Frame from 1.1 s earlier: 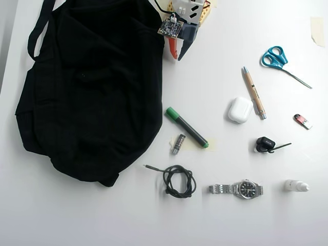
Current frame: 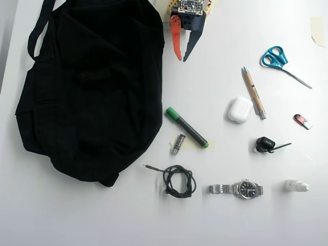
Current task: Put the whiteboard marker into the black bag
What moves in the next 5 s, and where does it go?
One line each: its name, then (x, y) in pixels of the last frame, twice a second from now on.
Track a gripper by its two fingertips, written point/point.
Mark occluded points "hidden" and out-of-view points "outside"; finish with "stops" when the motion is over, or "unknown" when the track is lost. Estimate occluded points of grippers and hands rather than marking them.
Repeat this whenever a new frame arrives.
green-capped whiteboard marker: (187, 127) (187, 127) (187, 127) (187, 127) (187, 127) (187, 127) (187, 127) (187, 127) (194, 122) (187, 113) (156, 98)
gripper: (178, 62)/(178, 62) (195, 82)/(198, 80) (204, 109)/(216, 99) (215, 123)/(229, 112) (212, 129)/(228, 120) (204, 122)/(226, 111) (202, 122)/(224, 110) (200, 124)/(223, 114) (201, 124)/(209, 120) (200, 119)/(203, 117) (156, 110)/(160, 109)

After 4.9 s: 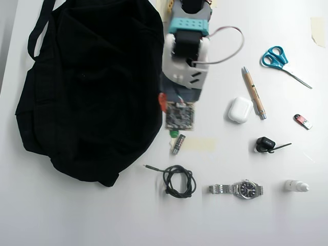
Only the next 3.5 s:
green-capped whiteboard marker: (172, 107) (91, 63) (94, 90) stops
gripper: (173, 116)/(177, 115) (89, 69)/(93, 71) (167, 51)/(183, 54) (174, 59)/(174, 59) (172, 58)/(172, 58) (182, 61)/(182, 61) (193, 61)/(193, 61) (193, 61)/(193, 61)

